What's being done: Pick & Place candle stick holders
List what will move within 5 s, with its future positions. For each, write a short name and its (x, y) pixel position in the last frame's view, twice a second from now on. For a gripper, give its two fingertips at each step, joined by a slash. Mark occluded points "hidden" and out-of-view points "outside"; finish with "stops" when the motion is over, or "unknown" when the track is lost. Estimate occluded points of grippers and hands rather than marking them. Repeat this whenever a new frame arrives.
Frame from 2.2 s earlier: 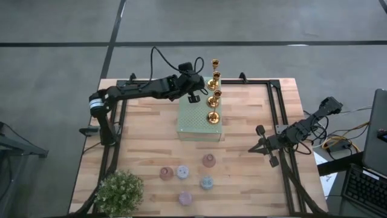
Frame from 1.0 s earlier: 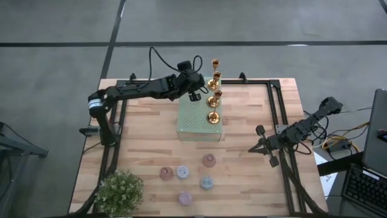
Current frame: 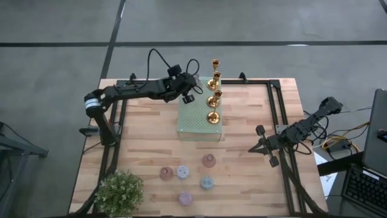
robot's left gripper: (187, 77)/(188, 79) (194, 76)/(195, 77) (194, 75)/(195, 77) (191, 93)/(192, 95) (181, 135)/(181, 137) (167, 169)/(166, 177) (165, 174)/(164, 182) (162, 172)/(161, 179) (162, 171)/(162, 176) stops

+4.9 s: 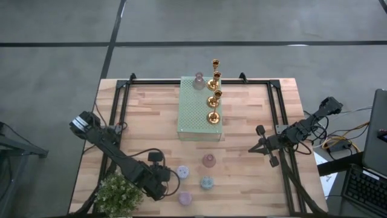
robot's left gripper: (163, 173)/(163, 175) (163, 173)/(163, 175) (163, 173)/(163, 175) (164, 172)/(164, 174) (175, 154)/(175, 156) (190, 110)/(190, 112) (191, 93)/(192, 94) (195, 95)/(196, 96) stops

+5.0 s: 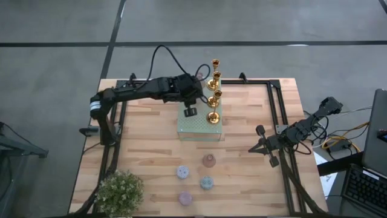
robot's left gripper: (195, 94)/(196, 96) (196, 94)/(196, 96) (196, 94)/(196, 96) (196, 91)/(197, 96) (184, 91)/(186, 96) (188, 94)/(189, 99) (191, 94)/(192, 99) (189, 109)/(190, 114) (202, 135)/(202, 141) (206, 149)/(206, 155) (206, 149)/(206, 155)

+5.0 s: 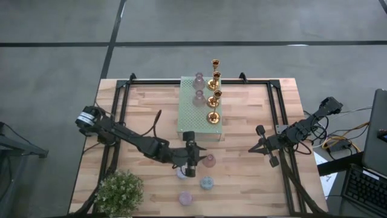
pink glass candlestick holder: (209, 160) (209, 160) (209, 160) (208, 160) (206, 161) (205, 162) (203, 163) (203, 156) (202, 133) (199, 120) (197, 116)
robot's left gripper: (206, 149)/(206, 155) (208, 151)/(208, 157) (211, 158)/(210, 164) (209, 156)/(208, 161) (203, 154)/(202, 159) (202, 156)/(202, 157) (202, 158)/(201, 159) (200, 153)/(199, 154) (196, 126)/(196, 127) (194, 114)/(194, 115) (193, 111)/(193, 112)

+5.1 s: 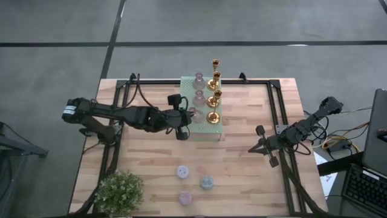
robot's left gripper: (193, 111)/(193, 112) (192, 111)/(192, 112) (193, 111)/(193, 111) (197, 111)/(197, 112) (198, 111)/(198, 112) (197, 111)/(197, 112) (198, 110)/(198, 112) (200, 107)/(200, 110) (200, 108)/(201, 111) (192, 106)/(192, 109) (194, 108)/(195, 111)

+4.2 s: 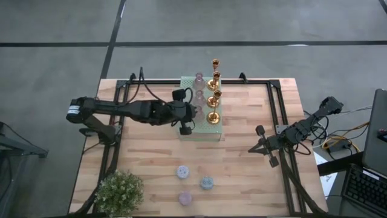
robot's left gripper: (197, 106)/(197, 109) (191, 107)/(192, 110) (195, 107)/(196, 110) (188, 123)/(189, 126) (185, 149)/(185, 157) (181, 158)/(180, 171) (181, 159)/(180, 172) (181, 159)/(180, 172) (181, 159)/(180, 172) (180, 160)/(180, 172) (178, 166)/(178, 178)

